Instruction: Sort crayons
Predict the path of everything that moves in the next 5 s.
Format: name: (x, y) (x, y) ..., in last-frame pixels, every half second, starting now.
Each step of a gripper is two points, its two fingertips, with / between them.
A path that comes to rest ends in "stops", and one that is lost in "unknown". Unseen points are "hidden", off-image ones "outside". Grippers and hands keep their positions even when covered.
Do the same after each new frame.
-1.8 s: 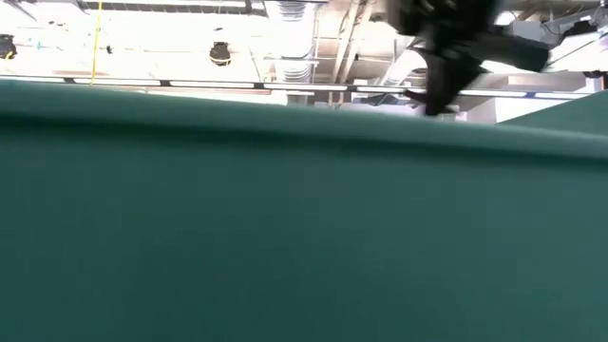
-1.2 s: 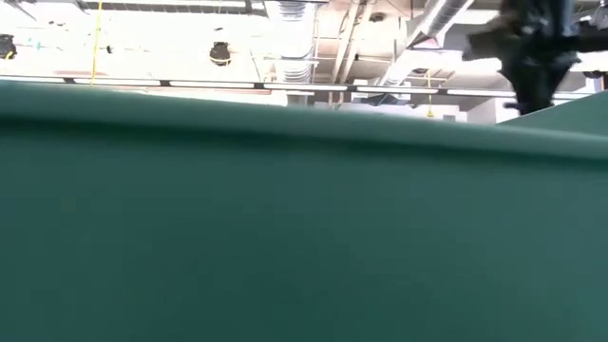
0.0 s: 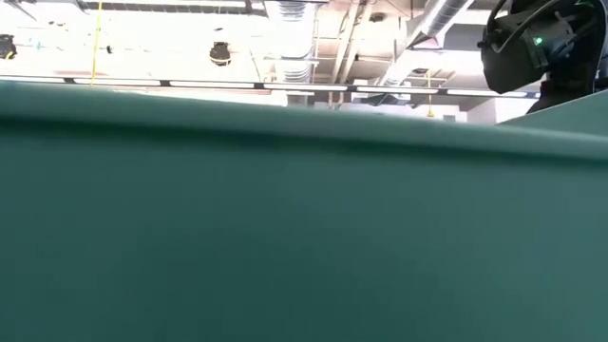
robot's left gripper: outside outside outside outside outside outside (57, 52)/(57, 52) outside outside outside outside
robot's right gripper: (606, 203)/(590, 202) outside/(587, 201) outside/(578, 197) (592, 175)/(564, 172) (560, 153)/(536, 151) (515, 124)/(492, 123) (451, 28)/(427, 36) outside outside outside outside

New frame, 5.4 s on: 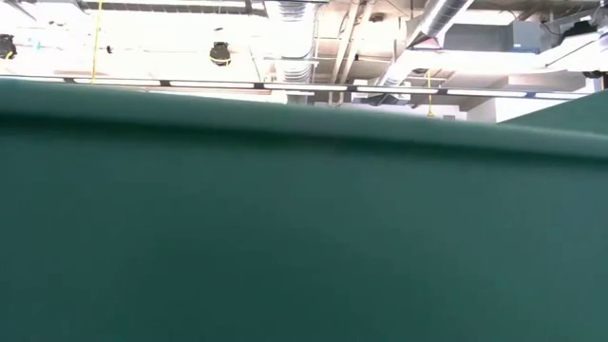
robot's left gripper: outside outside outside (224, 5)/outside outside outside outside outside outside outside outside
robot's right gripper: outside outside outside (459, 98)/(458, 98) (557, 146)/(556, 146) (587, 174)/(586, 174) (606, 185)/(594, 184) (594, 183)/(569, 179) (577, 186)/(555, 181) (562, 189)/(541, 183) (556, 189)/(535, 184)

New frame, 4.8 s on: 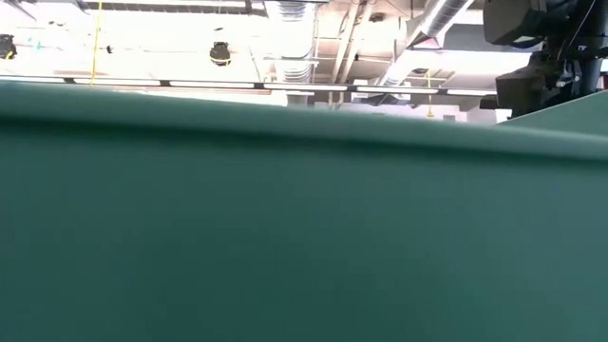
teal plastic bin: (304, 223) (304, 223) (304, 223) (304, 223) (304, 223) (304, 223) (304, 223) (304, 223) (304, 223) (268, 223) (208, 223)
robot's left gripper: outside outside outside outside outside outside outside outside outside (207, 19)/outside outside
robot's right gripper: (557, 189)/(537, 184) (553, 190)/(533, 184) (552, 189)/(532, 184) (552, 189)/(532, 184) (552, 189)/(532, 184) (549, 190)/(530, 184) (546, 190)/(526, 184) (541, 190)/(522, 184) stops

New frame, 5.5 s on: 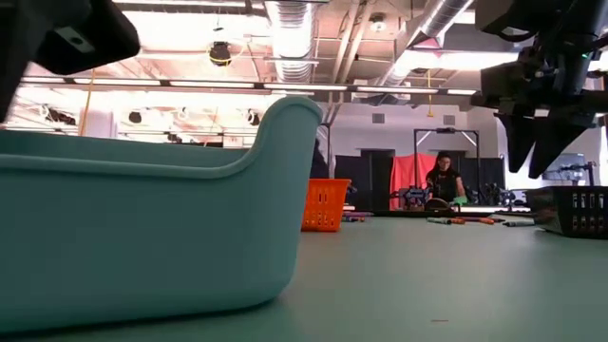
teal plastic bin: (147, 223) (147, 223) (147, 223) (147, 223) (153, 221) (168, 209) (224, 170) (291, 154) (301, 174) (297, 200) (293, 227)
robot's left gripper: outside (96, 99)/(74, 88) (120, 121)/(100, 109) (131, 167)/(90, 154) (136, 218)/(120, 217) (209, 190)/(208, 189) (270, 161)/(270, 161) (327, 208)/(327, 208) (325, 205)/(325, 202) (330, 191)/(329, 180) (267, 90)/(253, 82)

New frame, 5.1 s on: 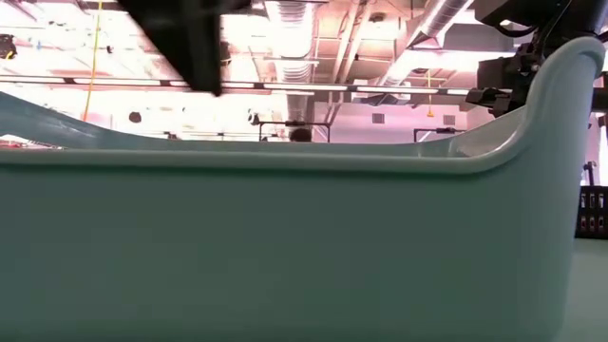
orange crayon: hidden hidden hidden hidden hidden hidden hidden hidden (198, 135) (259, 134) (293, 142)
robot's left gripper: (219, 91)/(197, 87) (6, 44)/outside outside outside outside outside outside (56, 183)/(56, 183) (204, 134)/(204, 134) (279, 126)/(279, 126) (297, 150)/(296, 150)
robot's right gripper: (525, 188)/(507, 182) (520, 188)/(503, 182) (519, 188)/(503, 182) (519, 188)/(503, 182) (519, 187)/(502, 182) (518, 187)/(502, 181) (518, 187)/(502, 181) (518, 187)/(502, 181) (516, 187)/(499, 181) (511, 185)/(495, 180) (510, 185)/(494, 179)

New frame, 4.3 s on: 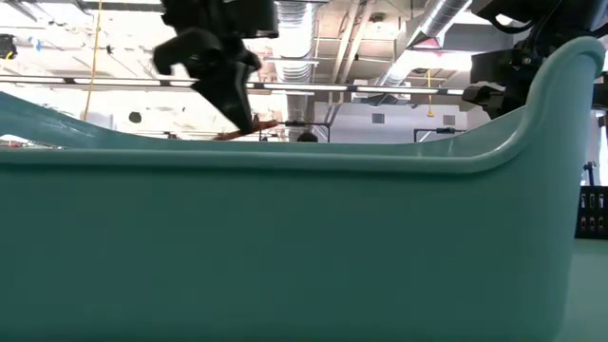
orange crayon: (246, 131) (279, 139) hidden hidden hidden hidden hidden hidden hidden hidden hidden
robot's left gripper: (253, 131)/(253, 131) (288, 135)/(288, 135) (297, 168)/(294, 170) (251, 135)/(242, 133) outside outside outside outside outside outside outside

